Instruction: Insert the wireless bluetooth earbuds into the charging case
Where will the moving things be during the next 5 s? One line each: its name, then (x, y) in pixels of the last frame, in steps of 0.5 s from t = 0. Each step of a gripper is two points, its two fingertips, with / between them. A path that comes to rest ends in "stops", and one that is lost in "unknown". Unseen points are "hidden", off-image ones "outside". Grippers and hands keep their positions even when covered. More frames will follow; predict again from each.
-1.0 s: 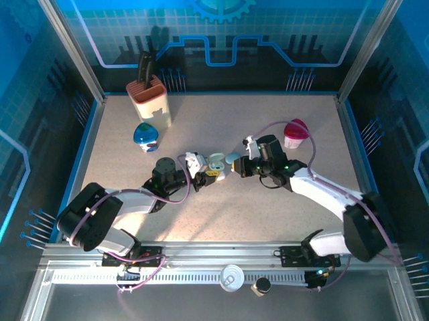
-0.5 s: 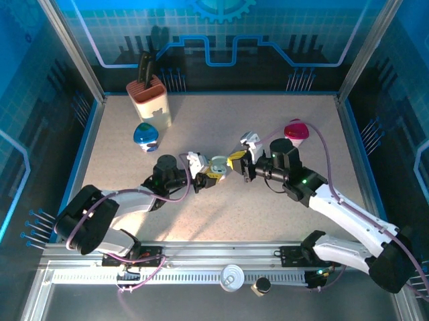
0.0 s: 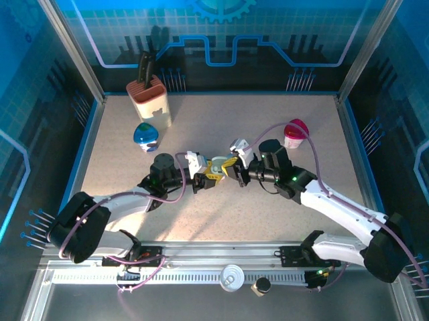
mint green charging case: (219, 166) (219, 166) (218, 166) (217, 165) (217, 166) (217, 165) (215, 162) (214, 159) (232, 162) (241, 185) (245, 185)
robot's left gripper: (220, 168)/(222, 175) (219, 169)/(221, 176) (218, 168)/(221, 176) (219, 168)/(221, 175) (218, 167)/(220, 174) (218, 164)/(220, 172) (215, 159)/(218, 167) (215, 156)/(218, 164) (212, 158)/(220, 181) (212, 166)/(218, 189) (193, 153)/(208, 172)
robot's right gripper: (224, 166)/(225, 165) (223, 168)/(224, 167) (219, 172)/(224, 165) (226, 155)/(233, 148) (222, 156)/(227, 152) (228, 151)/(239, 149) (217, 155)/(223, 160) (217, 155)/(218, 156) (235, 159)/(237, 160) (245, 181)/(247, 183) (251, 166)/(270, 167)

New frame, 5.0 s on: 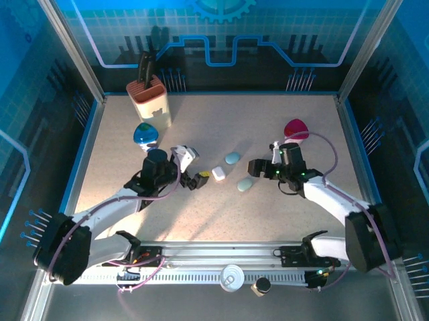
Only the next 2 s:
robot's left gripper: (194, 154)/(209, 172) (151, 153)/(174, 159) (145, 151)/(168, 153) (141, 149)/(163, 149) (141, 148)/(163, 149)
robot's right gripper: (251, 166)/(269, 168) (279, 154)/(303, 152) (277, 151)/(299, 148) stops

